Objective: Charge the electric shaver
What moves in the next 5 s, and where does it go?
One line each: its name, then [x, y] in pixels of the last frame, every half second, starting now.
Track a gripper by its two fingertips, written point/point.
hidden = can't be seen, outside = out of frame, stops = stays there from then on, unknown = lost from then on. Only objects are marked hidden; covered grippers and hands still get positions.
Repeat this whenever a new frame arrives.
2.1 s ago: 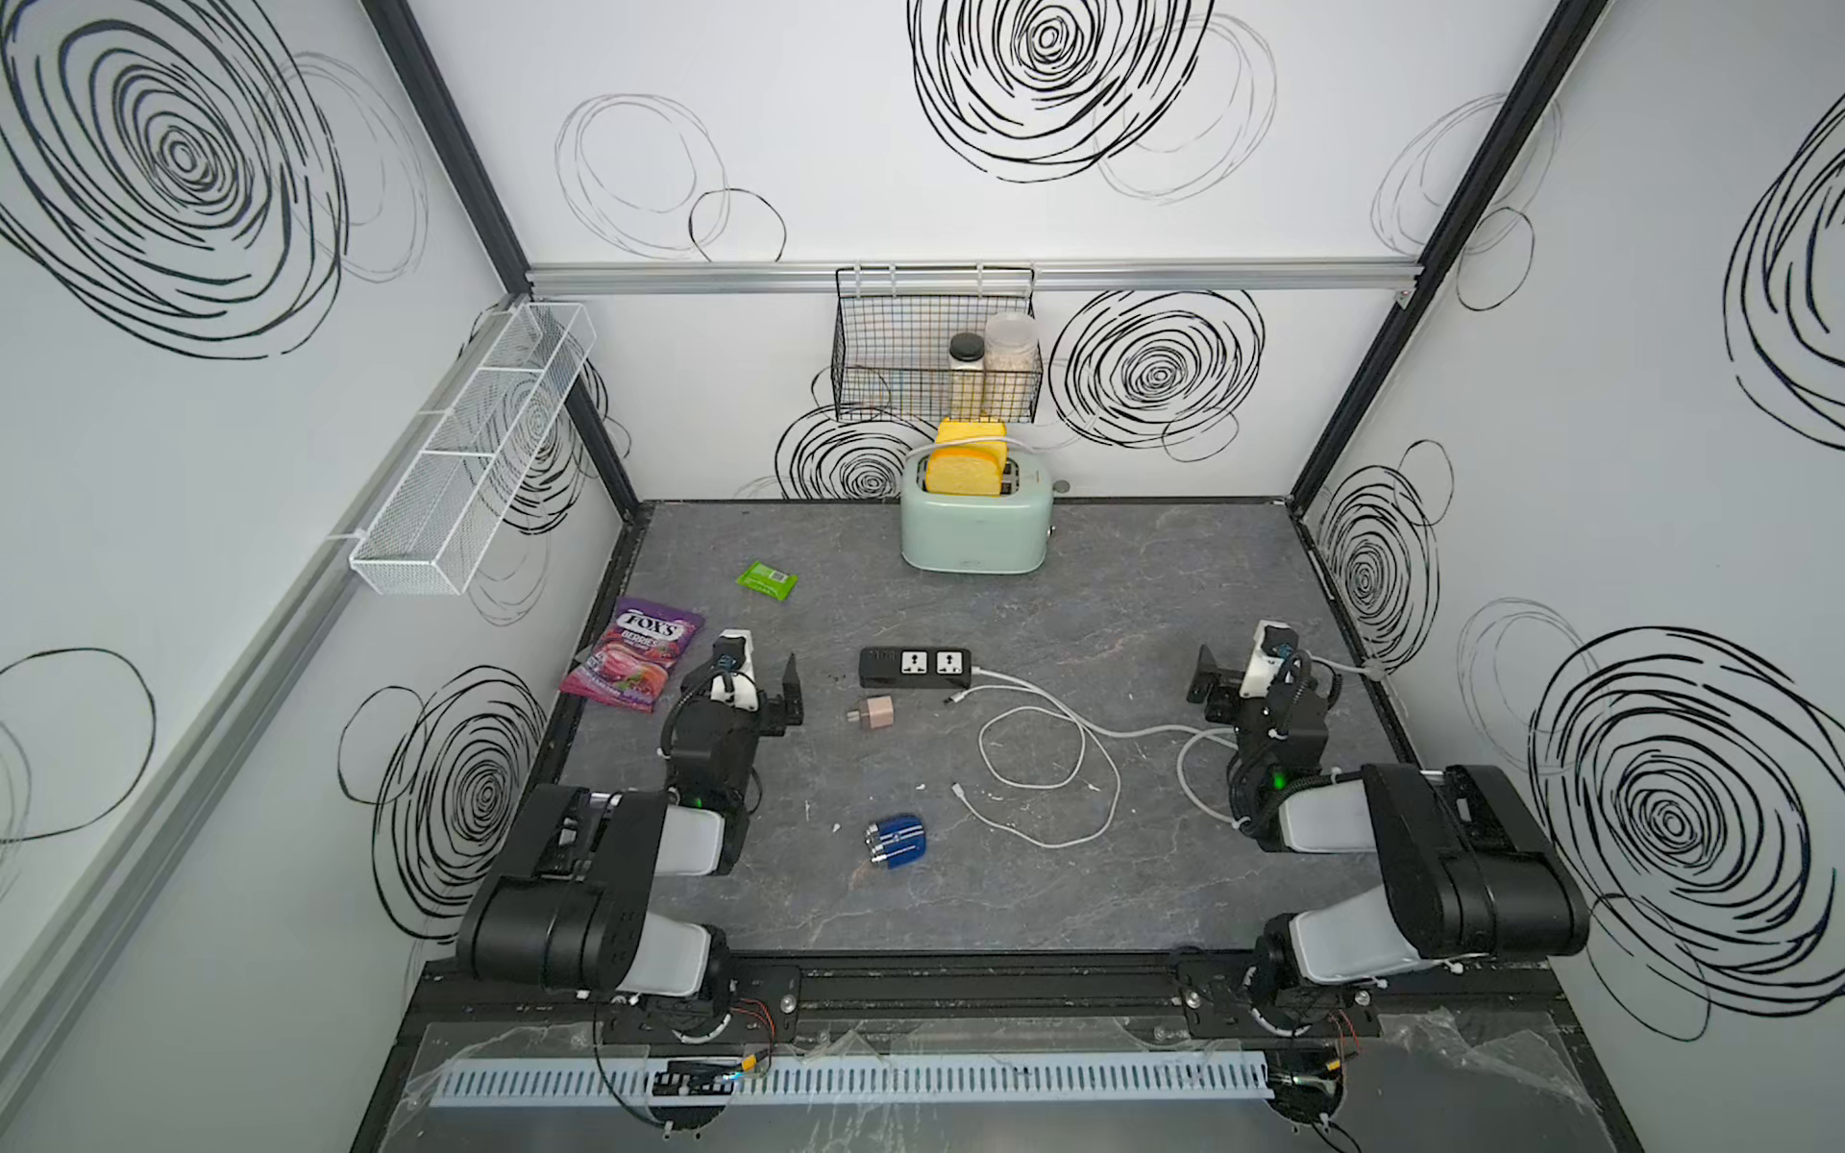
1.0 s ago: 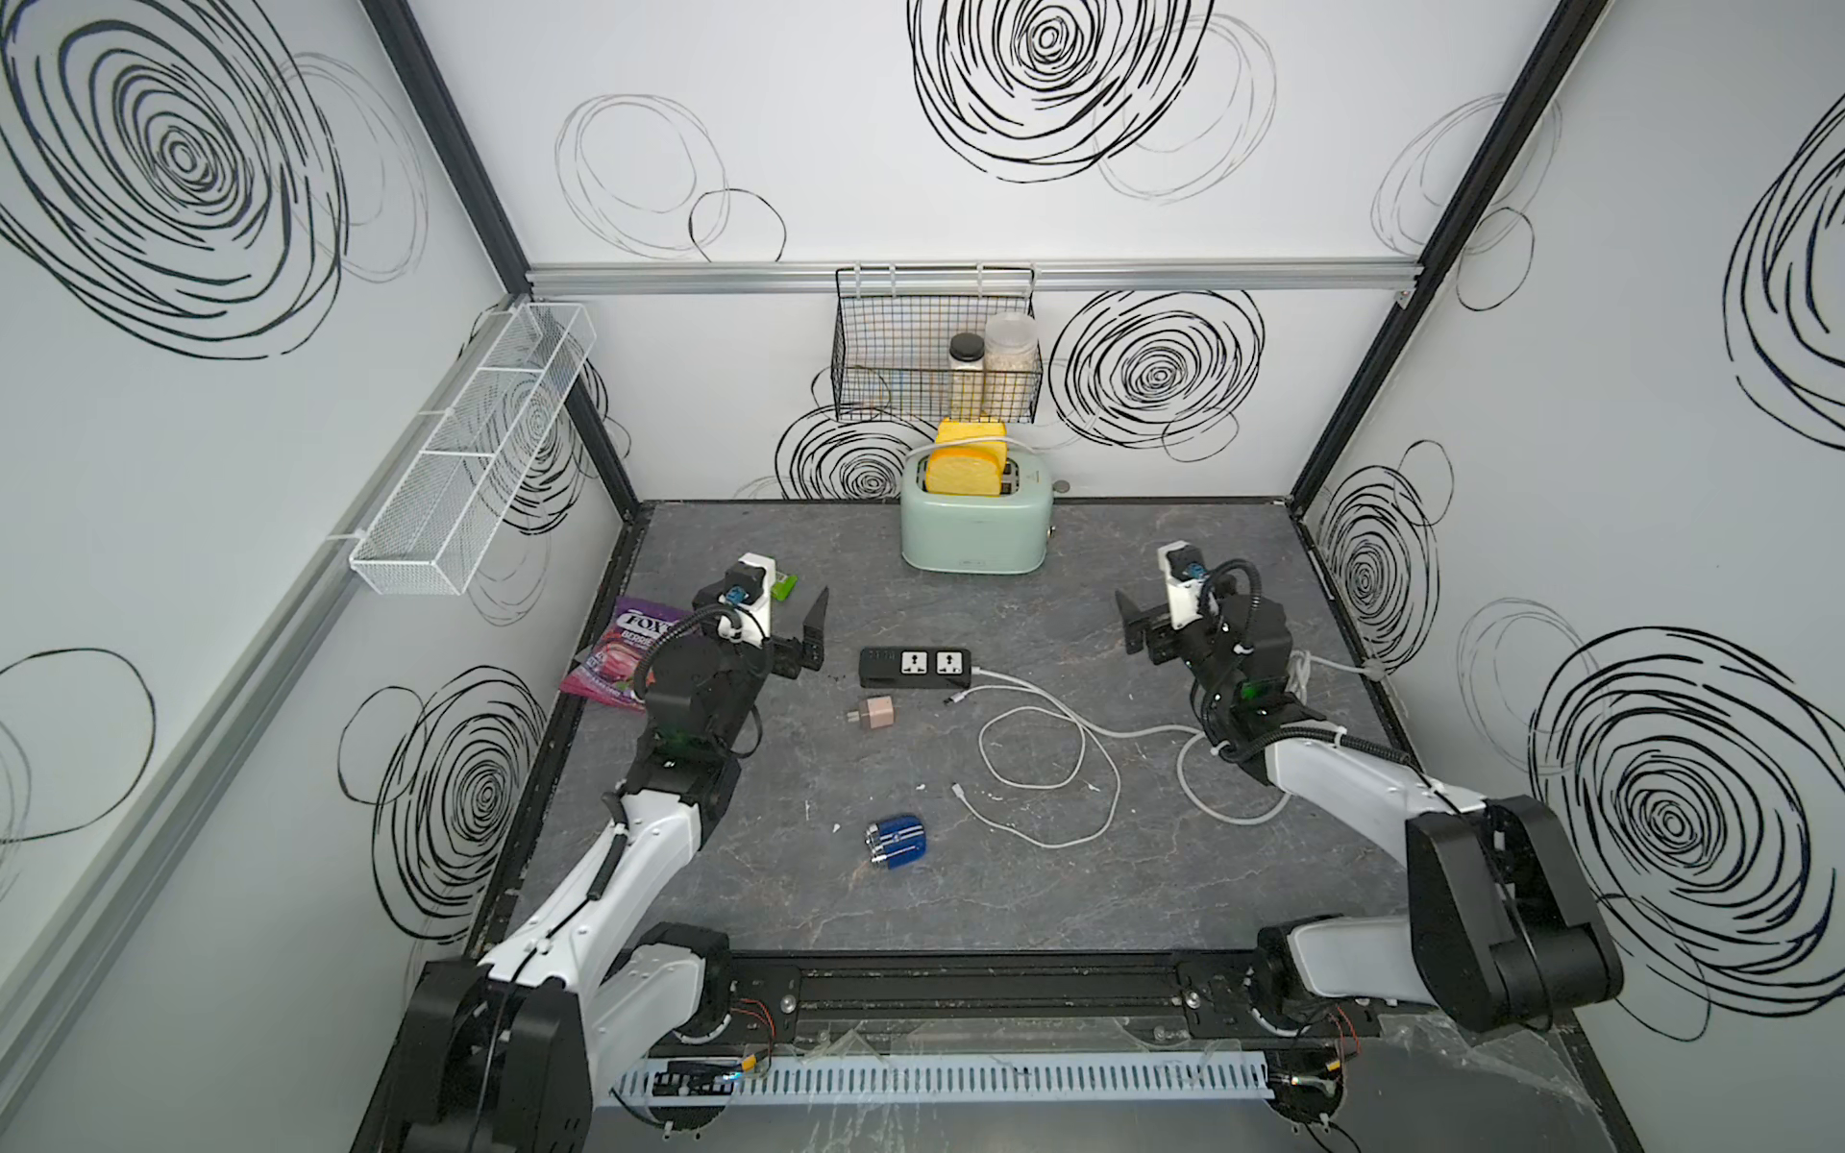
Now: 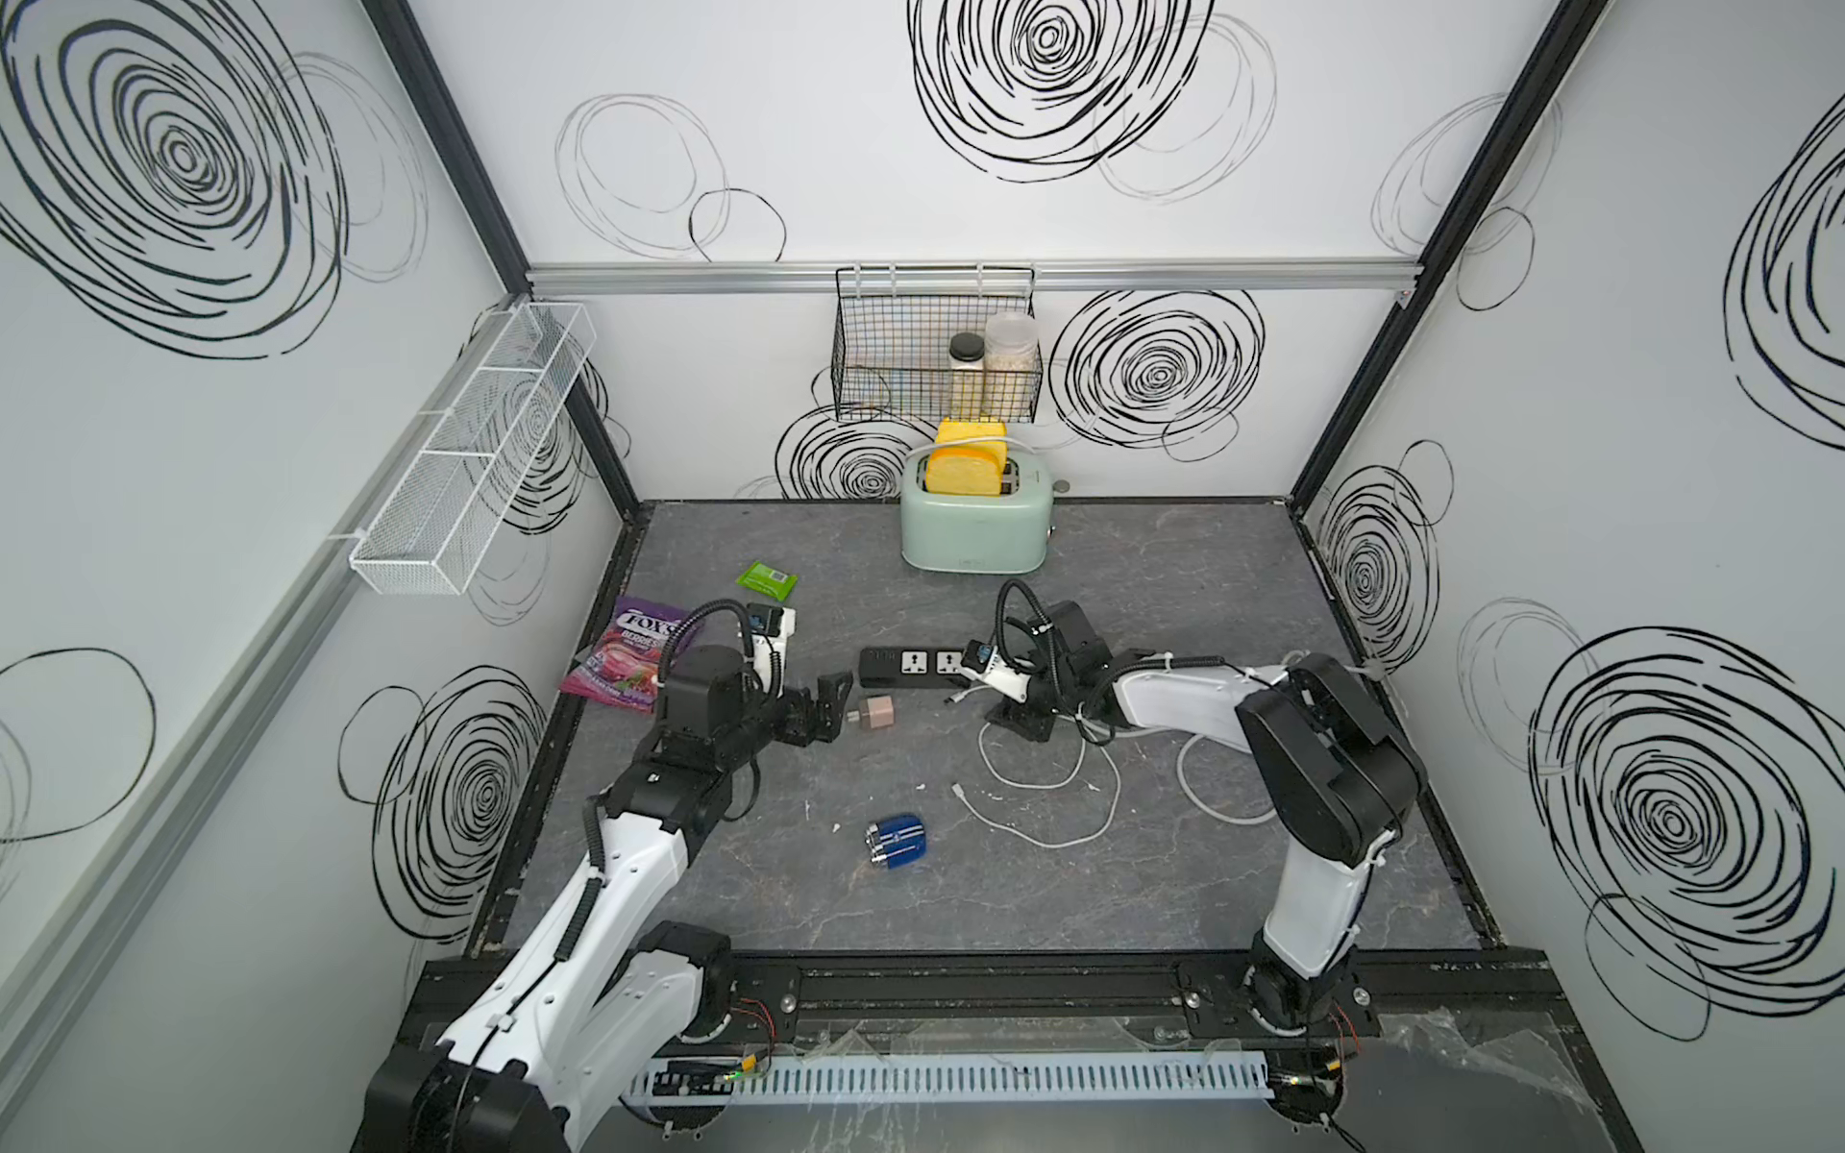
robot's right gripper: [989, 718]/[1001, 687] [983, 709]/[993, 682] [979, 701]/[983, 688] [993, 714]/[998, 695] [986, 706]/[995, 678] [978, 700]/[987, 671] [991, 704]/[991, 703] [996, 705]/[997, 703] [971, 742]/[974, 716] [969, 738]/[970, 722] [982, 739]/[982, 738]

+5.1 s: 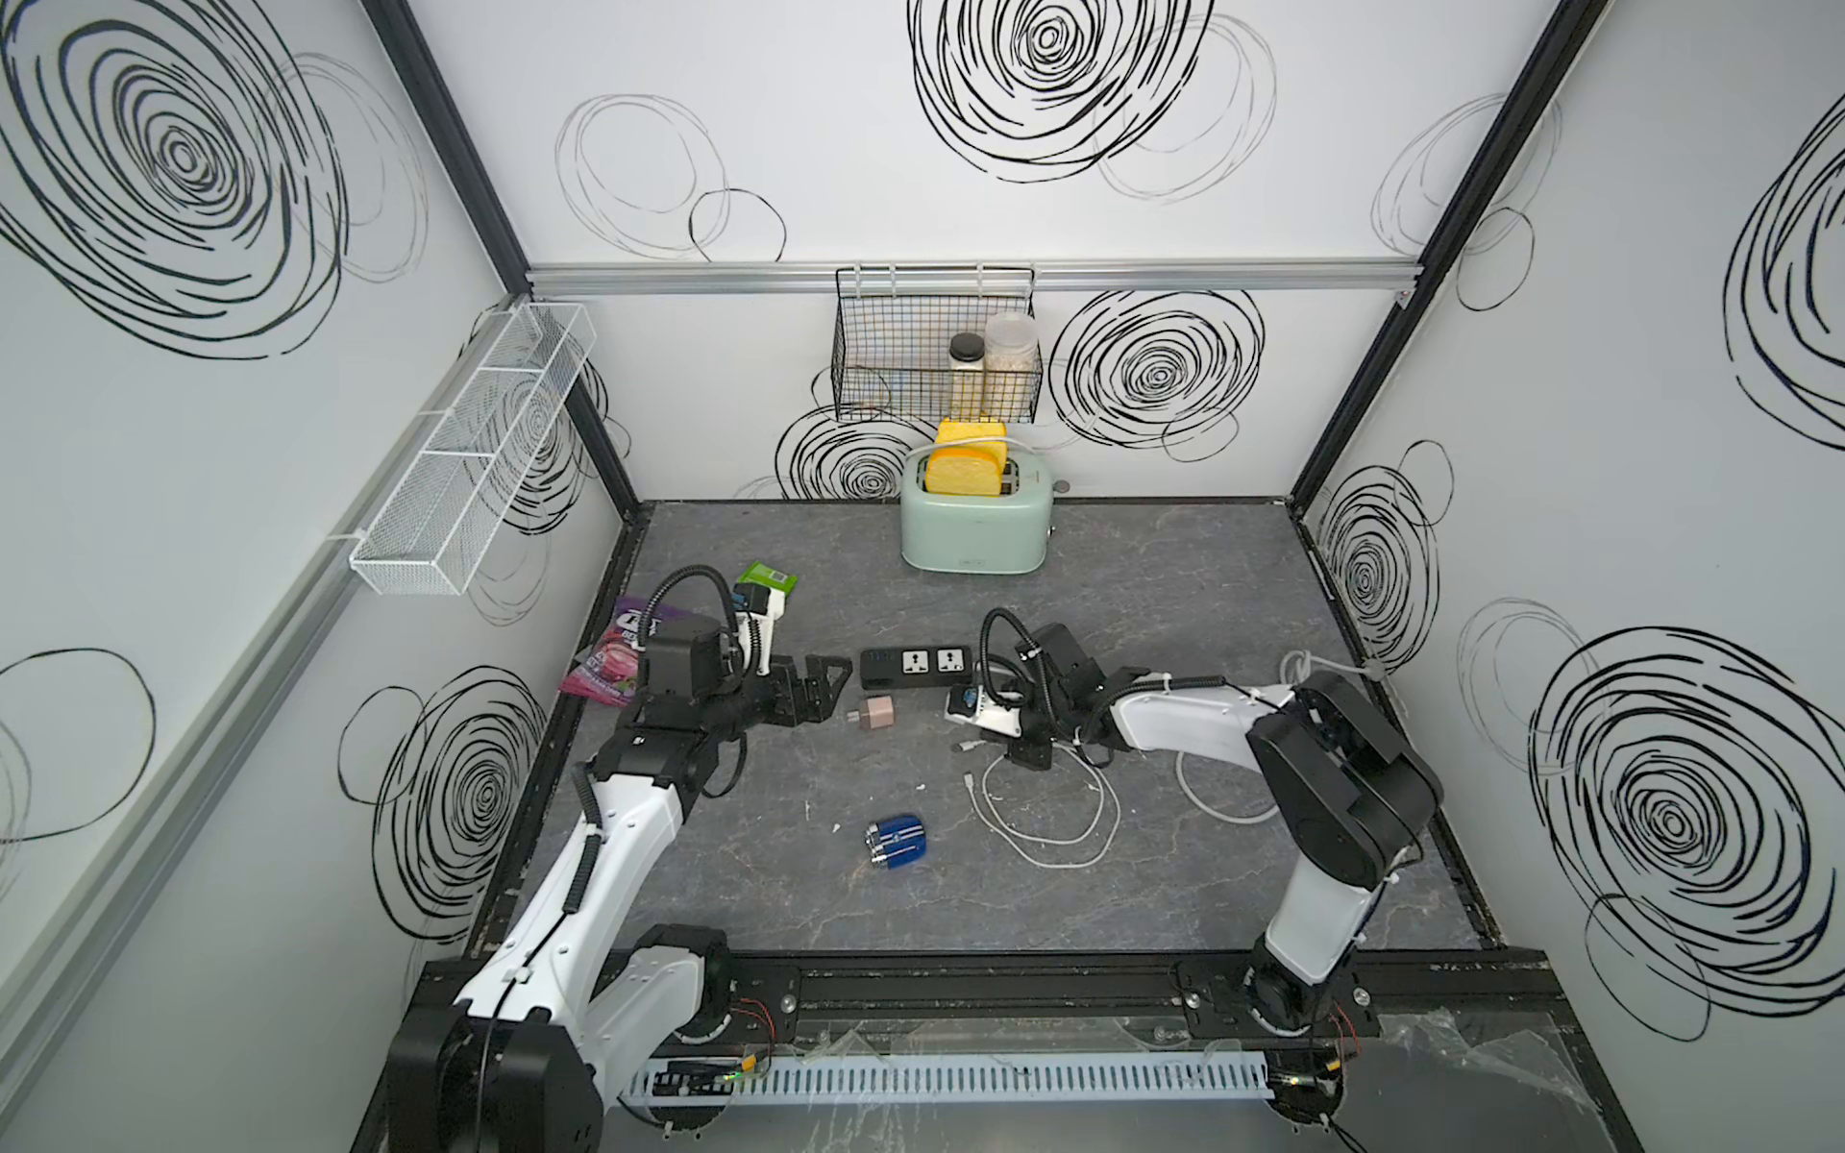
robot's left gripper: [793, 663]/[851, 667] [842, 673]/[897, 682] [803, 657]/[861, 659] [800, 665]/[858, 665] [841, 684]/[892, 681] [935, 692]/[963, 673] [970, 681]/[981, 666] [977, 682]/[984, 671] [976, 677]/[979, 672] stops
robot's right gripper: [986, 735]/[986, 734] [984, 715]/[988, 690] [975, 765]/[978, 729] [968, 746]/[969, 735] [976, 706]/[977, 702] [983, 665]/[984, 661] [982, 676]/[983, 672] [985, 681]/[986, 677] [987, 679]/[988, 675] [1012, 673]/[1022, 644] [988, 704]/[993, 680]

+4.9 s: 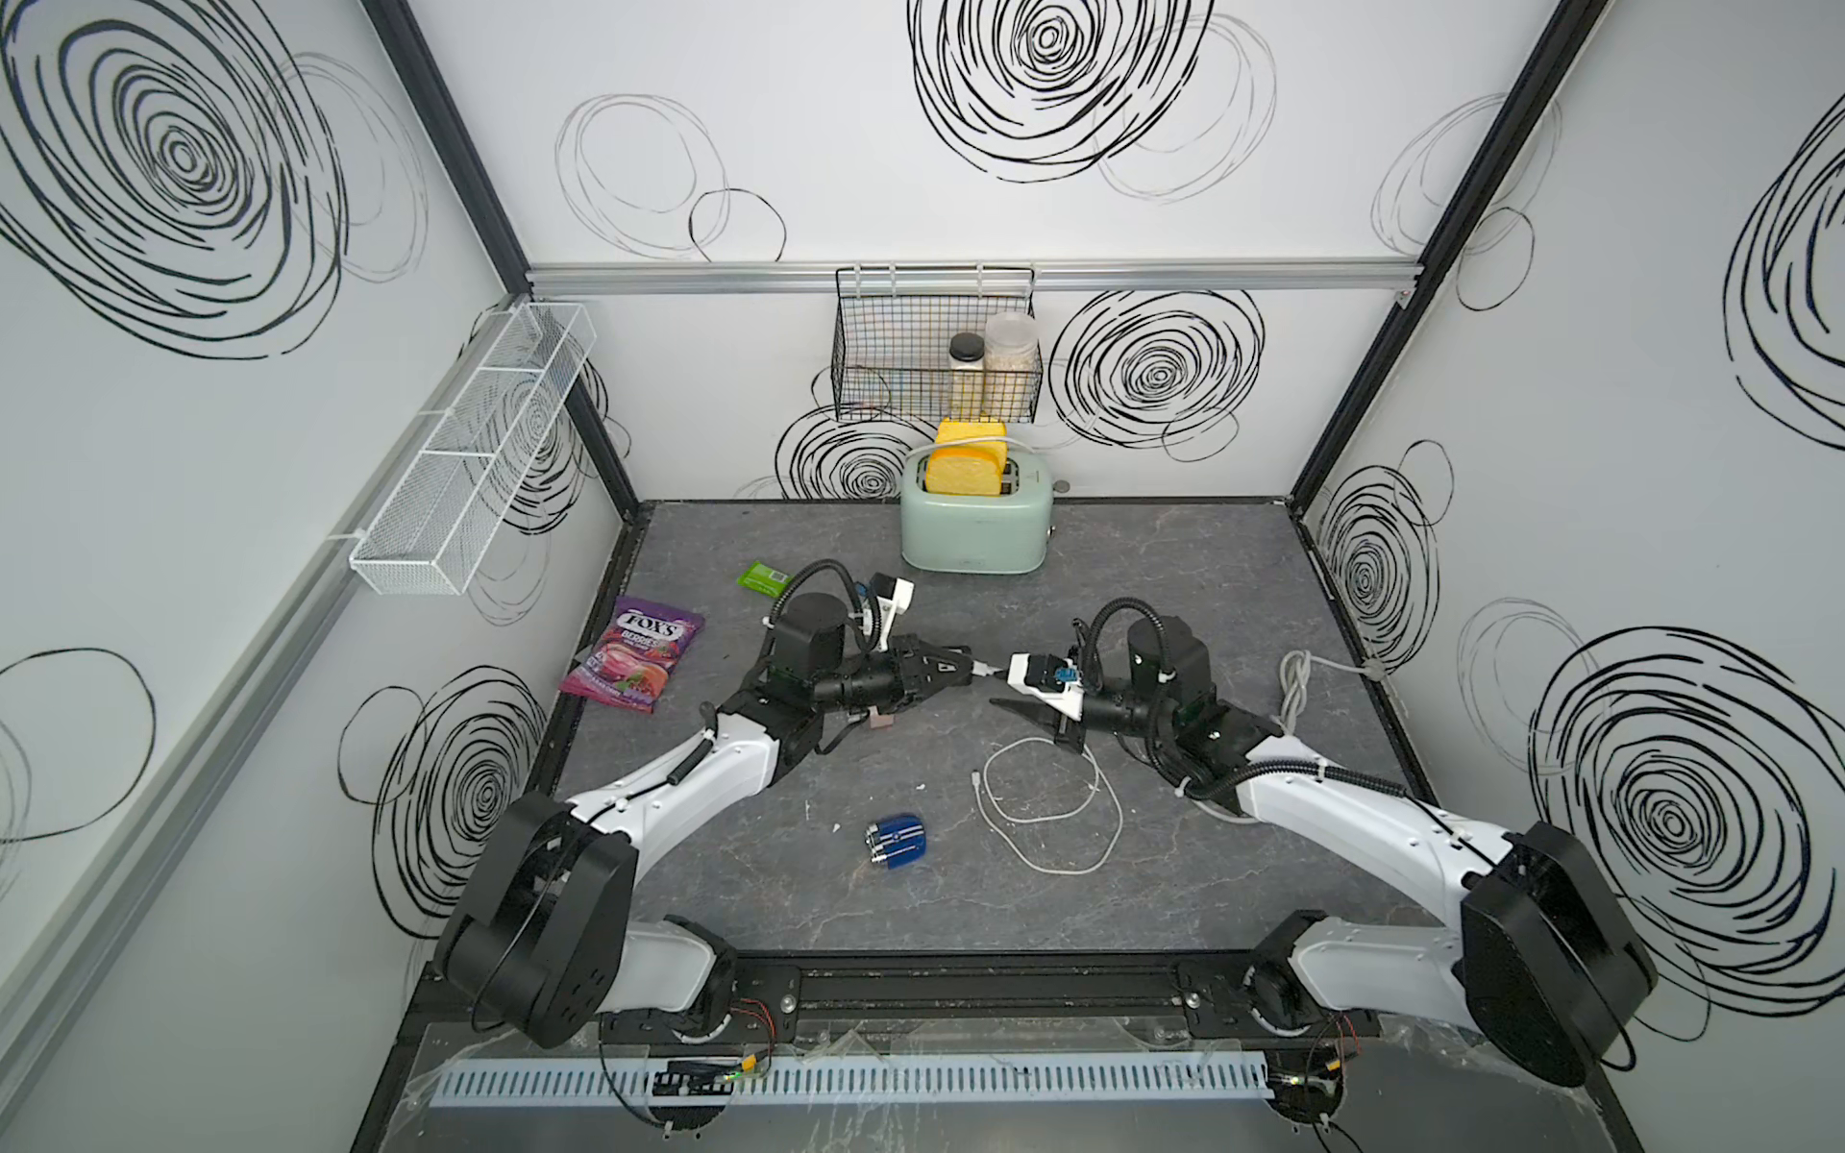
robot's left gripper: [968, 665]/[970, 664] [969, 667]/[971, 666] [973, 666]/[975, 665] [975, 667]/[976, 666] [975, 667]/[976, 666] [975, 667]/[976, 666] [975, 667]/[976, 666] [940, 668]/[966, 652] [827, 591]/[886, 615] [848, 678]/[879, 738] [861, 685]/[882, 741]
robot's right gripper: [991, 700]/[996, 676] [992, 687]/[1001, 661] [996, 683]/[1001, 672] [992, 681]/[997, 669] [991, 679]/[995, 668] [990, 679]/[994, 670] [994, 680]/[995, 676] [996, 680]/[997, 677] [1024, 671]/[1026, 668] [1045, 671]/[1047, 669] [1049, 672]/[1050, 670]

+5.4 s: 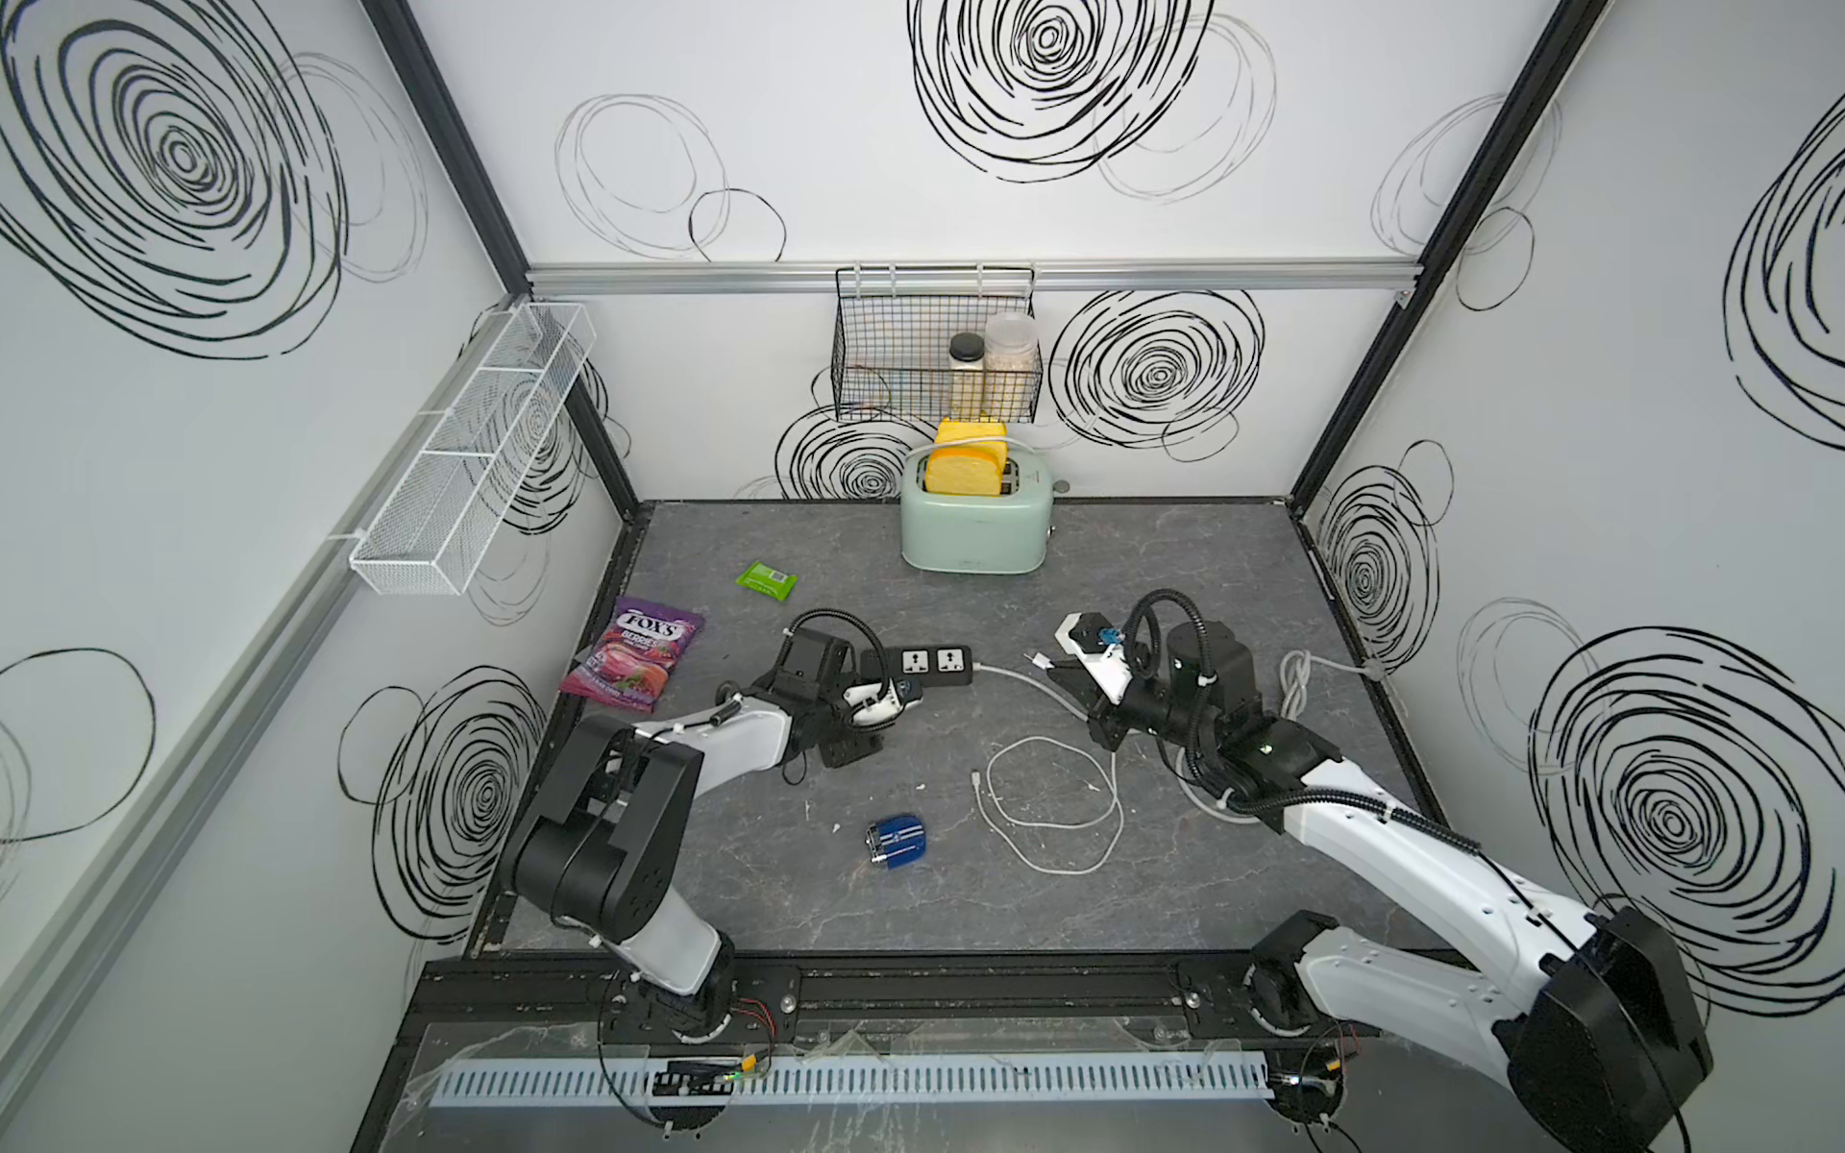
pink USB power adapter: hidden hidden hidden hidden hidden [940, 732] [944, 732] [959, 688] [956, 712] [953, 732] [949, 741]
robot's left gripper: [867, 700]/[879, 741] [873, 707]/[878, 724] [936, 681]/[949, 697] [927, 733]/[942, 745] [916, 737]/[945, 757] [916, 739]/[945, 759] [931, 738]/[947, 750] [954, 692]/[967, 707] [956, 715]/[961, 737] [956, 735]/[956, 759] [954, 736]/[954, 760]
robot's right gripper: [1051, 671]/[1053, 669] [1051, 676]/[1053, 673] [1057, 674]/[1059, 671] [1060, 676]/[1062, 673] [1059, 676]/[1061, 673] [1057, 676]/[1059, 674] [1055, 679]/[1057, 676] [1050, 691]/[1052, 689] [1027, 716]/[1028, 713] [1018, 747]/[1019, 744] [1009, 756]/[1009, 753]

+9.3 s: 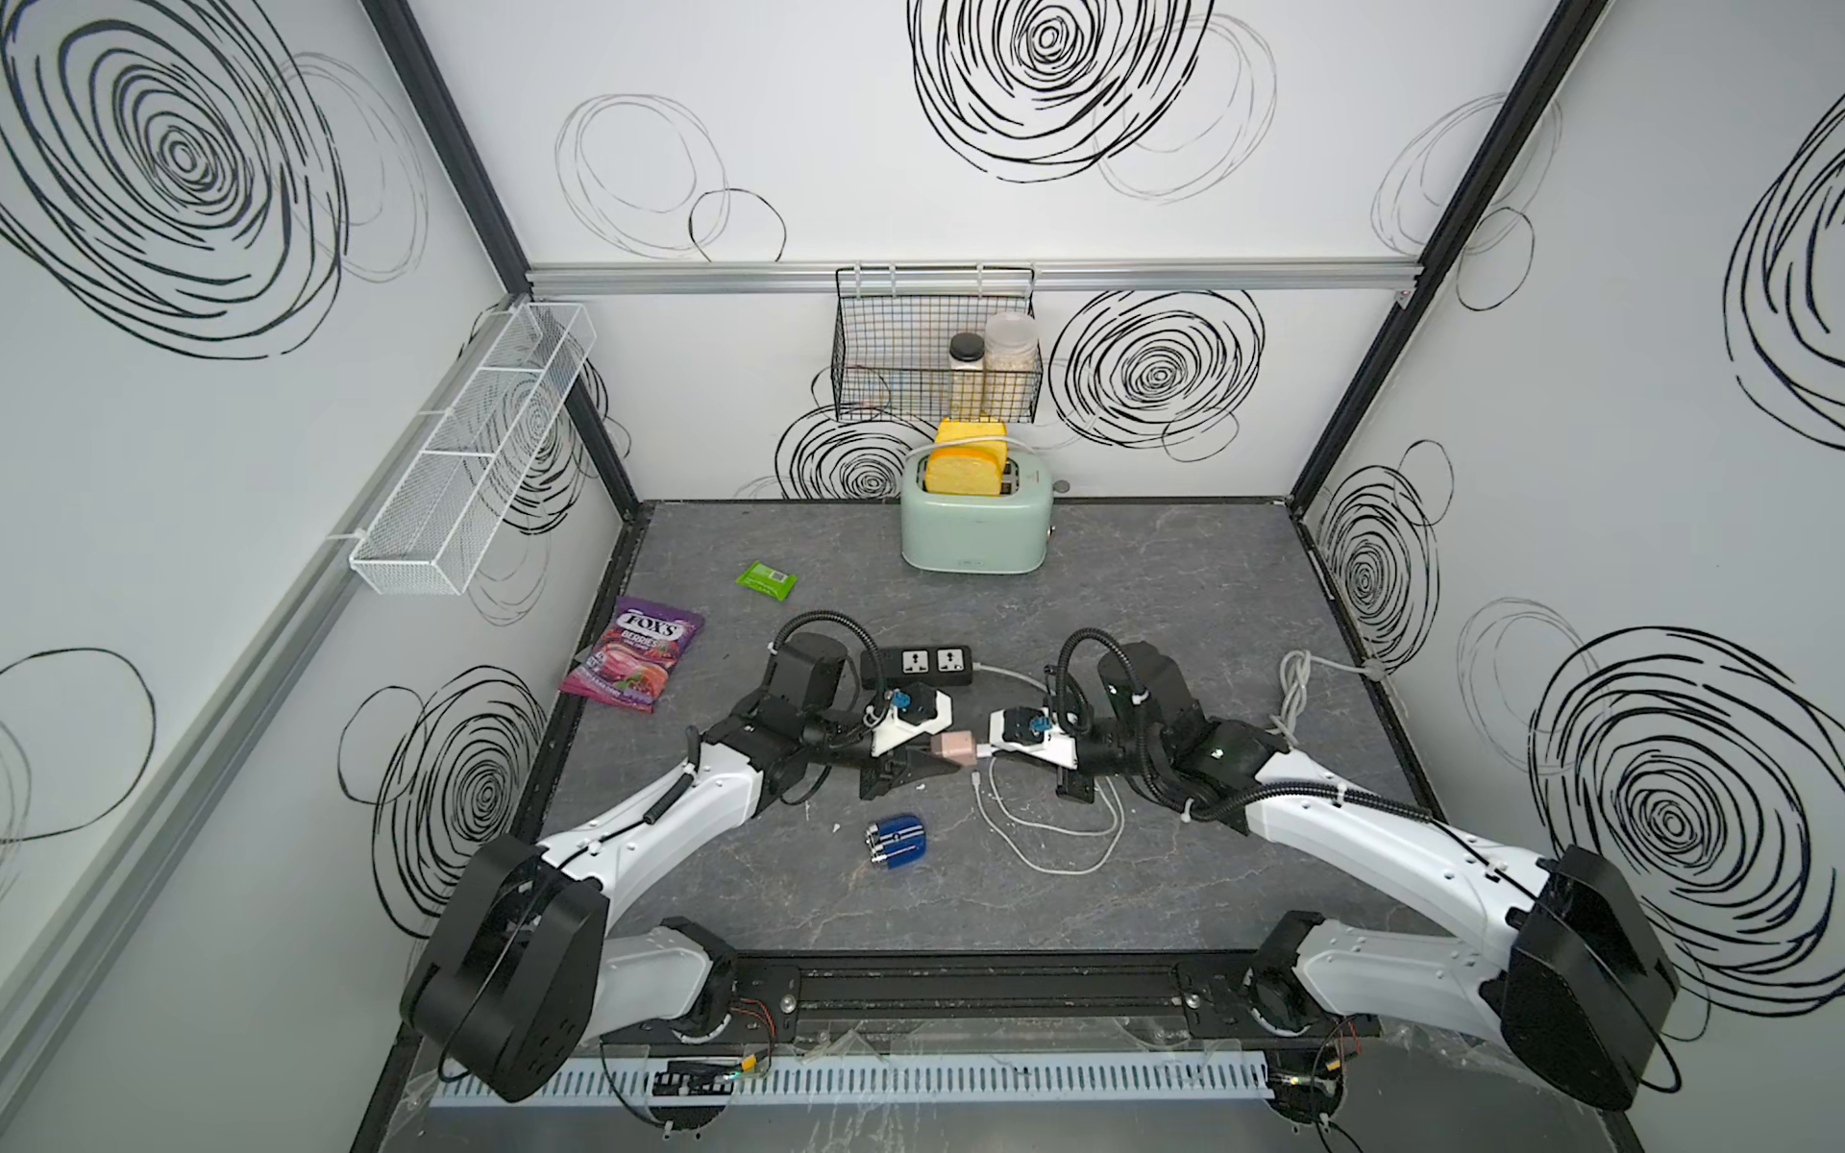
pink USB power adapter: [954, 747] [951, 724] [949, 700] [951, 673] [947, 681] [946, 688] [946, 692] [946, 695] [948, 695] [951, 695] hidden
robot's left gripper: [959, 745]/[961, 768] [955, 743]/[956, 767] [949, 697]/[954, 719] [952, 675]/[961, 693] [957, 684]/[965, 703] [957, 686]/[965, 706] [956, 690]/[964, 710] [955, 694]/[963, 714] [952, 692]/[960, 711] [891, 663]/[932, 725] [817, 663]/[877, 699]
robot's right gripper: [993, 754]/[994, 751] [990, 754]/[990, 749] [1000, 738]/[1021, 676] [995, 685]/[1022, 676] [962, 677]/[987, 694] [954, 671]/[972, 687] [947, 674]/[966, 690] [943, 680]/[962, 696] [945, 683]/[958, 694] [959, 657]/[979, 662] [954, 644]/[980, 644]

